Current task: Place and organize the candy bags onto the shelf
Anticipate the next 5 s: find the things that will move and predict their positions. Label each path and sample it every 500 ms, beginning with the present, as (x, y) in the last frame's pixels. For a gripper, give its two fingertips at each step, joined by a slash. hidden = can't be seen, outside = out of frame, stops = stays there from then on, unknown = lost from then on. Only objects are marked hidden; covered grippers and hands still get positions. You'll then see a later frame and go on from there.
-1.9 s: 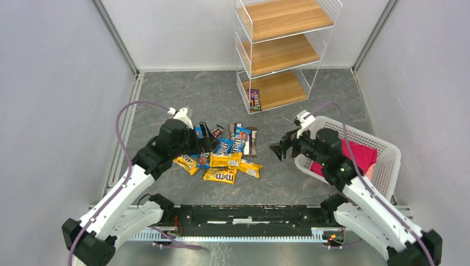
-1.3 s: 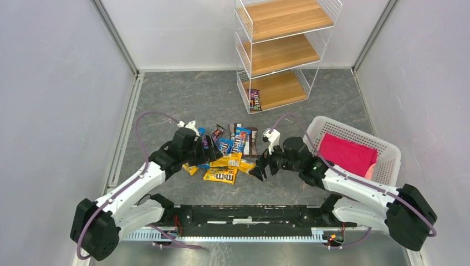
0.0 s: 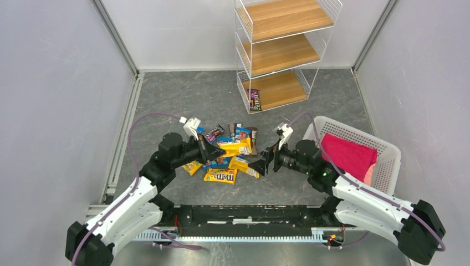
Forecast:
yellow candy bag: (235, 148) (238, 150) (240, 152) (241, 154) (242, 155) (249, 149) (266, 123) (280, 75) (266, 58) (258, 55) (254, 56)
robot's left gripper: (225, 151)/(225, 151) (227, 153)/(227, 153) (228, 155)/(228, 155) (229, 157)/(229, 157) (229, 157)/(229, 157) (220, 140)/(231, 146) (187, 70)/(210, 65) (182, 77)/(205, 73) (171, 71)/(195, 67) (167, 71)/(189, 66) (170, 71)/(191, 66)
robot's right gripper: (248, 164)/(259, 154) (249, 159)/(253, 159) (250, 157)/(250, 158) (248, 159)/(248, 161) (245, 155)/(245, 157) (251, 154)/(251, 155) (274, 122)/(275, 123) (284, 76)/(285, 78) (268, 59)/(269, 60) (258, 55)/(259, 56) (252, 61)/(253, 62)

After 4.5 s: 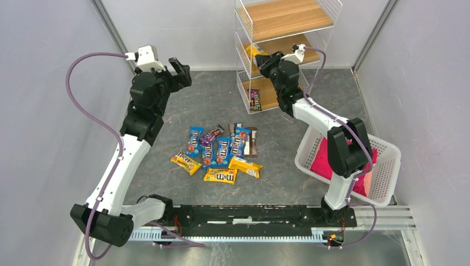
blue candy bag: (240, 141) (240, 141) (240, 141) (240, 141) (240, 141) (240, 141) (239, 142) (239, 146) (240, 151) (254, 152) (251, 156)
robot's left gripper: (167, 71)/(188, 66) (170, 71)/(191, 66) (170, 72)/(190, 67) (171, 72)/(190, 67) (172, 72)/(192, 67) (182, 76)/(201, 70) (190, 81)/(208, 76) (185, 78)/(202, 72) stops
robot's right gripper: (257, 56)/(259, 57) (252, 61)/(253, 62) (252, 61)/(261, 65) (257, 65)/(266, 69) (262, 73)/(276, 77) (231, 137)/(244, 130) (241, 145)/(253, 133) (233, 136)/(243, 125) (243, 141)/(245, 140) (260, 140)/(260, 140) (254, 148)/(258, 149)

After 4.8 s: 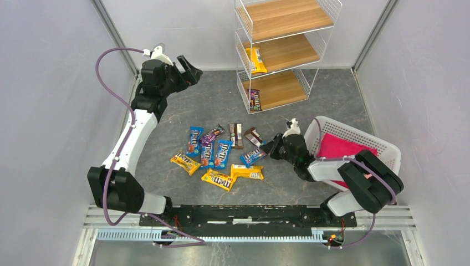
blue candy bag: (255, 155) (247, 157) (241, 158) (238, 157) (244, 145) (264, 101) (287, 31) (279, 9) (263, 13) (259, 18) (260, 21)
robot's right gripper: (261, 147)/(261, 147) (246, 155)/(252, 154) (245, 160)/(253, 160) (242, 160)/(244, 160) (245, 156)/(245, 156) (268, 109)/(268, 109) (303, 36)/(303, 36) (277, 13)/(277, 13) (261, 22)/(261, 22) (254, 26)/(256, 28) (255, 29)/(264, 33)

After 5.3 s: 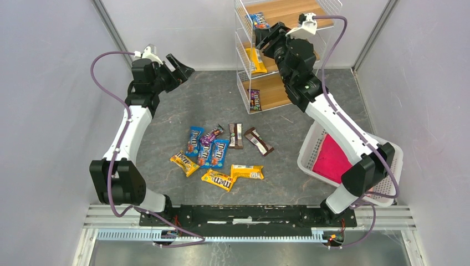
robot's left gripper: (180, 79)/(193, 70) (181, 78)/(194, 69) (186, 78)/(199, 69) (195, 80)/(209, 72) (197, 83)/(211, 76) stops
robot's right gripper: (257, 29)/(268, 33) (258, 65)/(272, 64) (240, 145)/(253, 135) (254, 166)/(268, 164) (251, 166)/(261, 166) (254, 169)/(261, 170) (253, 171)/(259, 172) (256, 173)/(256, 173) (255, 168)/(258, 169) (251, 170)/(257, 172) (253, 171)/(253, 171)

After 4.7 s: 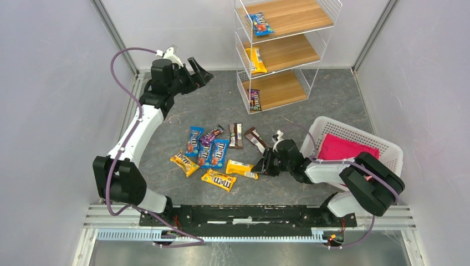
yellow candy bag: (242, 170) (245, 167) (267, 130) (285, 89) (288, 59) (272, 56) (269, 54) stops
robot's right gripper: (252, 171)/(255, 172) (254, 167)/(254, 167) (269, 136)/(269, 136) (296, 91)/(296, 91) (292, 63)/(292, 63) (277, 60)/(277, 60) (274, 59)/(274, 59) (269, 56)/(274, 60) (267, 65)/(274, 71) (257, 76)/(260, 78) (255, 71)/(259, 74)

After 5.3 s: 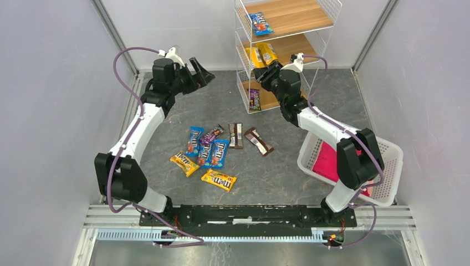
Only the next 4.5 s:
robot's right gripper: (255, 69)/(261, 73) (256, 68)/(261, 73) (259, 69)/(265, 74) (258, 77)/(268, 85) (262, 72)/(271, 81) (259, 69)/(268, 77) (265, 91)/(281, 92) (234, 169)/(246, 158) (231, 181)/(243, 182) (226, 178)/(233, 182)

